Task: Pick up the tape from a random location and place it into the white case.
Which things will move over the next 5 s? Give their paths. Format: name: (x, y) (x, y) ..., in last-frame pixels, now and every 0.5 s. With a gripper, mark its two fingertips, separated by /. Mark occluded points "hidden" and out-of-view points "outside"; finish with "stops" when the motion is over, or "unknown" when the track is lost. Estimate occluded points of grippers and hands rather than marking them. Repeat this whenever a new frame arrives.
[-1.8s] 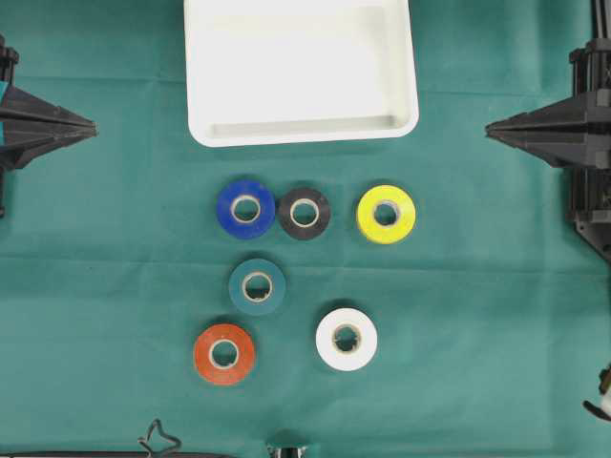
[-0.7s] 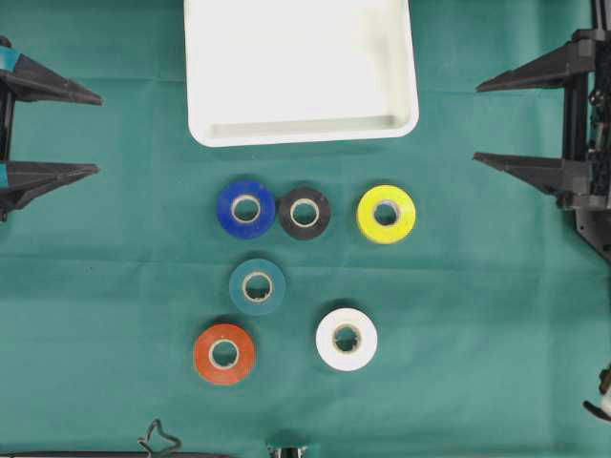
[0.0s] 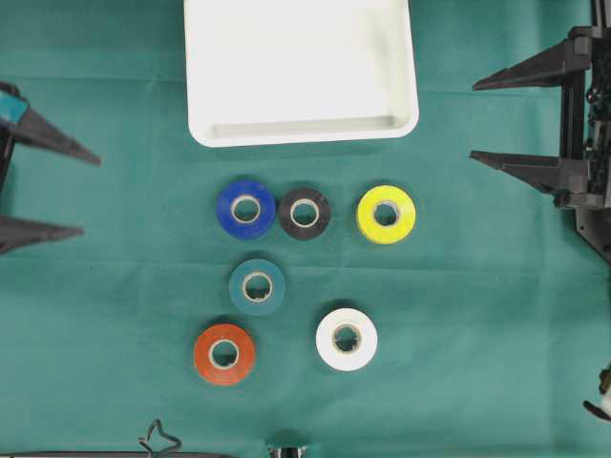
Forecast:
robot's left gripper: (108, 155)/(82, 241) (105, 176)/(75, 262) (167, 193)/(138, 279) (297, 234)/(272, 322) (403, 267)/(377, 358) (418, 265)/(394, 353) (411, 283)/(387, 364) (402, 275)/(378, 356) (402, 273)/(378, 353) (397, 280)/(373, 356) (380, 287)/(358, 354)
robot's right gripper: (477, 164)/(477, 79) (471, 165)/(472, 81) (469, 164)/(470, 80) (468, 165)/(469, 80) (468, 166)/(468, 80) (468, 171)/(468, 85) (468, 171)/(467, 85) (463, 174)/(462, 89) stops

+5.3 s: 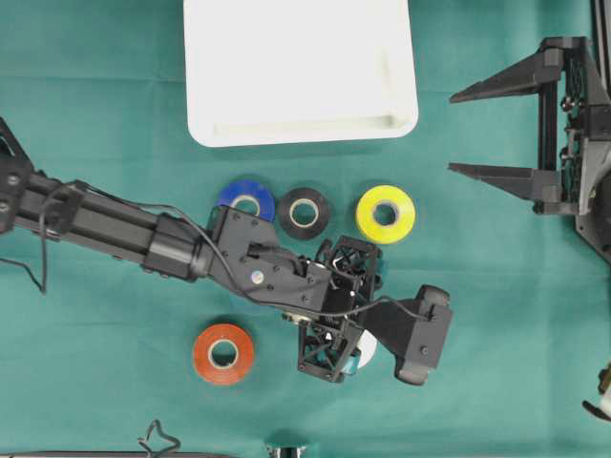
white tape roll: (347, 339) (347, 339) (347, 339) (347, 340) (344, 340) (342, 341) (342, 349) (341, 351) (341, 350) (342, 333) (345, 288)
robot's left gripper: (372, 291)/(351, 355) (370, 293)/(350, 355) (366, 297)/(348, 349) (357, 317)/(353, 331) (350, 313)/(346, 327) (353, 308)/(347, 325) (353, 316)/(347, 334) (351, 316)/(345, 333) (351, 316)/(345, 333) (351, 315)/(344, 333) (351, 271)/(346, 289)

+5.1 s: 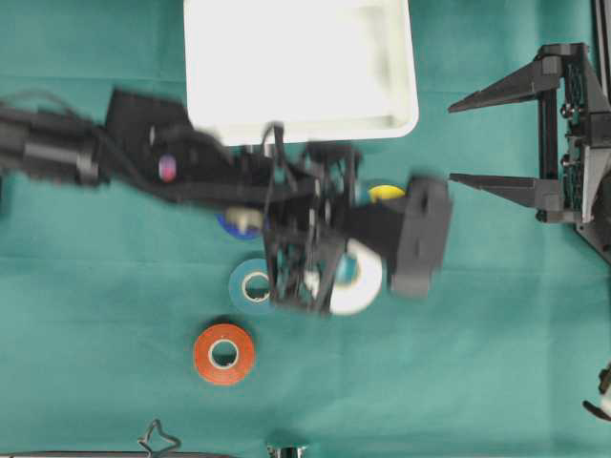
white tape roll: (346, 278) (323, 135) (297, 36) (298, 39) (297, 37) (296, 32) (296, 32) (296, 32) (295, 36) (291, 46) (288, 55)
robot's left gripper: (350, 237)/(346, 255) (320, 84)/(321, 101) (291, 8)/(296, 23) (293, 11)/(297, 26) (289, 6)/(294, 20) (289, 7)/(294, 21) (289, 7)/(294, 21) (288, 7)/(293, 22) (286, 19)/(291, 32) (285, 40)/(290, 53) (282, 32)/(286, 45)

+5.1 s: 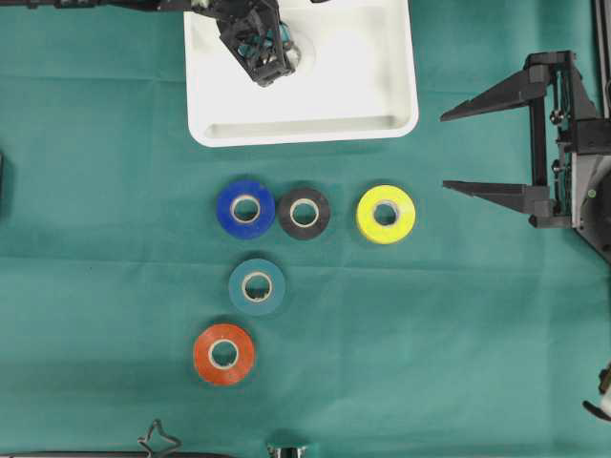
robot's left gripper: (282, 33)/(288, 49) (280, 18)/(300, 73) outside/(298, 56) outside/(288, 33) (292, 42)/(301, 115) (295, 113)/(293, 188) (214, 98)/(210, 180) (125, 104)/(122, 182) (105, 120)/(101, 192) stops
robot's right gripper: (449, 193)/(445, 111) (449, 193)/(444, 110) (449, 193)/(445, 109) (449, 192)/(444, 108) (449, 192)/(444, 108) (449, 192)/(445, 108) (458, 190)/(454, 105) (460, 191)/(456, 107) (461, 199)/(456, 121) (461, 208)/(455, 130) (457, 215)/(448, 136)

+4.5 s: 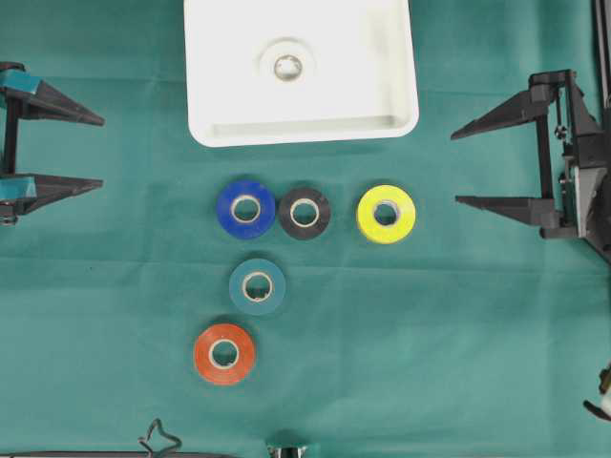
robot's right gripper: (461, 207)/(455, 129) (457, 215)/(448, 136) (372, 232)/(362, 151) (254, 246)/(244, 163) (198, 256)/(188, 173) (221, 255)/(223, 181) (242, 254)/(249, 183) (243, 254)/(250, 183) (243, 254)/(249, 182) (244, 258)/(252, 192) (240, 251)/(254, 191)

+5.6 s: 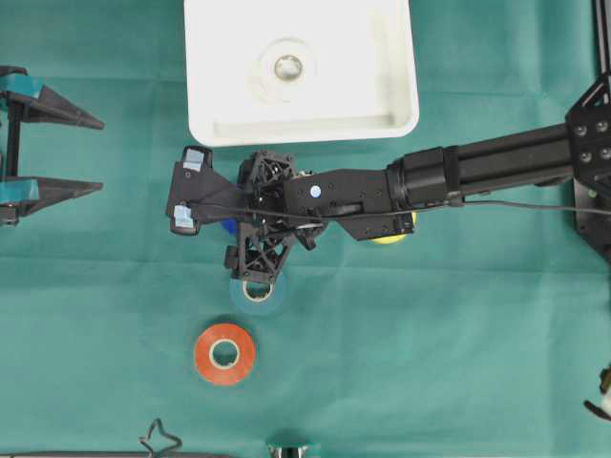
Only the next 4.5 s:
blue tape roll: (245, 209) (244, 205) (242, 201) (241, 198) (247, 171) (247, 148) (250, 150) (250, 150) (250, 150) (256, 63)
robot's right gripper: (234, 255)/(250, 199) (239, 237)/(246, 212) (239, 233)/(245, 212) (235, 235)/(242, 213) (240, 212)/(248, 187) (238, 197)/(246, 169) (241, 197)/(249, 169) (241, 197)/(249, 168) (241, 195)/(249, 166) (241, 104)/(251, 77)

